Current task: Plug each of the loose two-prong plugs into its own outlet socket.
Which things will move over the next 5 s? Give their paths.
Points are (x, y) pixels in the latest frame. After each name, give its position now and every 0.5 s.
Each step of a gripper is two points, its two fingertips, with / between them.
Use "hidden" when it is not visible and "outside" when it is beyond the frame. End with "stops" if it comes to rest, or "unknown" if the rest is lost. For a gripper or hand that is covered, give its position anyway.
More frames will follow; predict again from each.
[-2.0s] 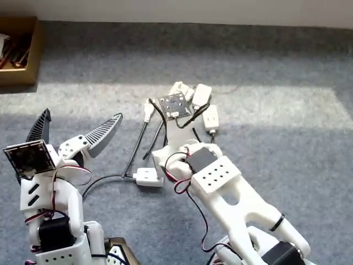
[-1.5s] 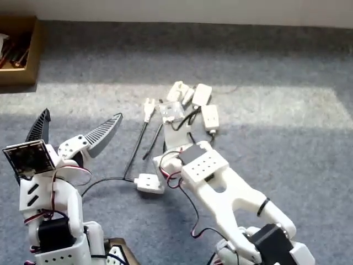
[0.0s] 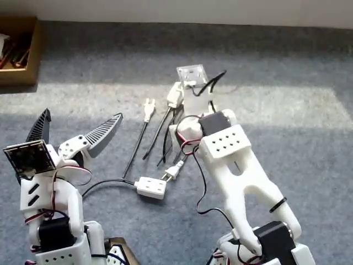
white outlet socket: (151, 188) (151, 188) (151, 188) (151, 188) (151, 188) (151, 188) (151, 189) (149, 197) stops
white two-prong plug: (173, 171) (172, 172) (172, 172) (170, 172) (169, 172) (169, 172) (173, 176) (175, 183) hidden hidden hidden
left gripper: (47, 109)/(121, 114) (48, 109)/(122, 114) (48, 110)/(122, 114) (49, 110)/(122, 114) (49, 110)/(122, 114) (49, 110)/(122, 114) (49, 110)/(122, 114) (49, 110)/(122, 115) (42, 111)/(117, 115) (94, 135)/(158, 156) (108, 140)/(169, 161)
right gripper: (174, 152)/(190, 145) (173, 158)/(188, 157) (172, 165)/(185, 168) (171, 168)/(183, 173) (168, 165)/(180, 172) (166, 165)/(178, 171) (167, 165)/(178, 170) (168, 173)/(180, 173) (164, 138)/(174, 135) (158, 131)/(167, 128) (153, 135)/(161, 130)

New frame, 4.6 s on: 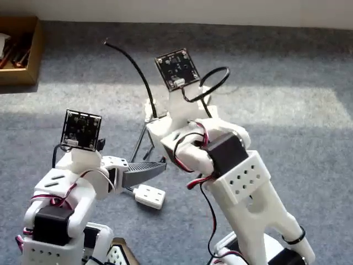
white two-prong plug: hidden hidden hidden hidden (165, 184) hidden hidden hidden hidden hidden (166, 136)
left gripper: (104, 140)/(166, 165) (109, 140)/(170, 161) (97, 136)/(159, 153) (34, 120)/(105, 118) (34, 120)/(104, 116) (55, 130)/(125, 133) (47, 127)/(114, 125) (72, 134)/(137, 139) (102, 140)/(164, 153) (109, 139)/(172, 153) (94, 134)/(160, 142)
right gripper: (157, 130)/(166, 126) (152, 136)/(160, 131) (174, 138)/(183, 135) (162, 178)/(171, 174) (162, 183)/(171, 179) (156, 167)/(163, 162) (157, 153)/(164, 149) (162, 133)/(171, 130) (161, 120)/(171, 117) (157, 135)/(166, 131) (164, 144)/(174, 139)

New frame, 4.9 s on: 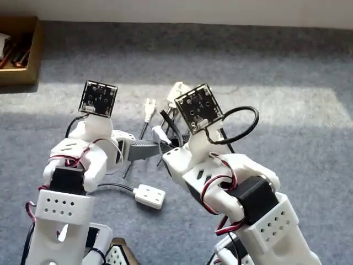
white two-prong plug: (162, 135) (182, 141) hidden hidden hidden hidden hidden hidden hidden hidden hidden
left gripper: (108, 135)/(172, 147) (42, 131)/(109, 122) (19, 141)/(78, 114) (11, 144)/(66, 111) (8, 153)/(55, 117) (1, 168)/(29, 125) (0, 177)/(12, 130) (0, 177)/(6, 129) (0, 177)/(6, 129) (0, 177)/(6, 129) (43, 173)/(59, 163)
right gripper: (161, 143)/(170, 139) (180, 147)/(189, 143) (157, 167)/(165, 163) (153, 173)/(162, 171) (152, 188)/(161, 186) (152, 185)/(162, 184) (151, 188)/(160, 187) (151, 191)/(161, 190) (151, 193)/(160, 193) (153, 194)/(162, 194) (193, 186)/(207, 186)

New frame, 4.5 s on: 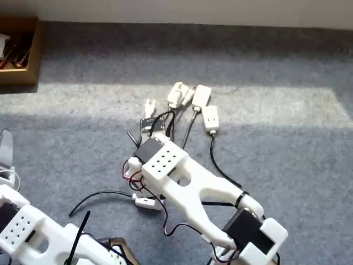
white outlet socket: (148, 201) (149, 196) (150, 190) (150, 187) (149, 186) (147, 184) hidden hidden hidden hidden hidden
left gripper: (0, 177)/(6, 129) (43, 173)/(59, 163) (87, 170)/(112, 196) (118, 170)/(143, 212) (130, 173)/(143, 202) (142, 176)/(142, 192) (88, 119)/(96, 134) outside outside outside outside
right gripper: (153, 194)/(162, 194) (193, 186)/(207, 186) (233, 177)/(252, 178) (255, 173)/(275, 175) (249, 176)/(267, 178) (243, 179)/(258, 181) (239, 179)/(254, 181) (239, 179)/(254, 181) (239, 179)/(254, 181) (248, 179)/(262, 183) (258, 180)/(272, 185)

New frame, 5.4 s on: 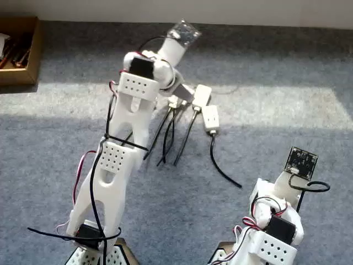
white two-prong plug: (148, 106) (148, 106) (148, 106) hidden (148, 106) (148, 106) (145, 107) hidden hidden (134, 105) hidden
white outlet socket: (177, 96) (178, 95) (179, 95) (179, 95) (170, 93) (169, 93) hidden hidden (145, 84) (144, 84) (145, 88)
white two-prong plug: (176, 94) (165, 97) (160, 98) (159, 98) (158, 98) (157, 98) hidden hidden (138, 91) (138, 92) hidden
white two-prong plug: (188, 96) (188, 96) (188, 96) (188, 96) (185, 93) (184, 93) (177, 89) (178, 89) stops
left gripper: (158, 86)/(193, 102) (144, 84)/(174, 89) (144, 85)/(174, 92) (159, 90)/(186, 99) (155, 90)/(182, 100) (158, 90)/(183, 100) (157, 87)/(172, 95) (148, 84)/(165, 91) (140, 82)/(158, 88) (131, 81)/(150, 86) (135, 87)/(153, 92)
right gripper: (265, 181)/(279, 186) (259, 181)/(273, 185) (258, 181)/(272, 184) (258, 181)/(272, 184) (257, 180)/(271, 184) (254, 180)/(269, 183) stops

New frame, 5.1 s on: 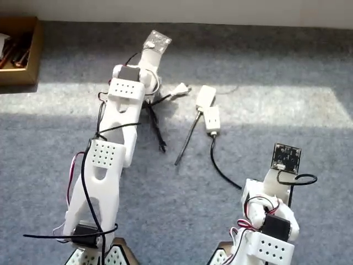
white outlet socket: (146, 89) (142, 38) (147, 110) (152, 182) (164, 201) (171, 194) stops
white two-prong plug: hidden (128, 86) (128, 86) (128, 86) (128, 86) (128, 86) (128, 86) (132, 86) (139, 86) (145, 88) (145, 89)
white two-prong plug: (180, 91) (176, 92) (177, 95) (178, 98) stops
left gripper: (137, 88)/(154, 93) (126, 45)/(145, 51) (134, 111)/(144, 121) (143, 176)/(144, 192) (154, 193)/(154, 211) (143, 177)/(146, 197) (111, 129)/(125, 141) (104, 99)/(124, 105) (117, 96)/(135, 101) (127, 96)/(144, 100) (128, 95)/(145, 100)
right gripper: (254, 180)/(269, 183) (250, 179)/(265, 182) (249, 179)/(263, 182) stops

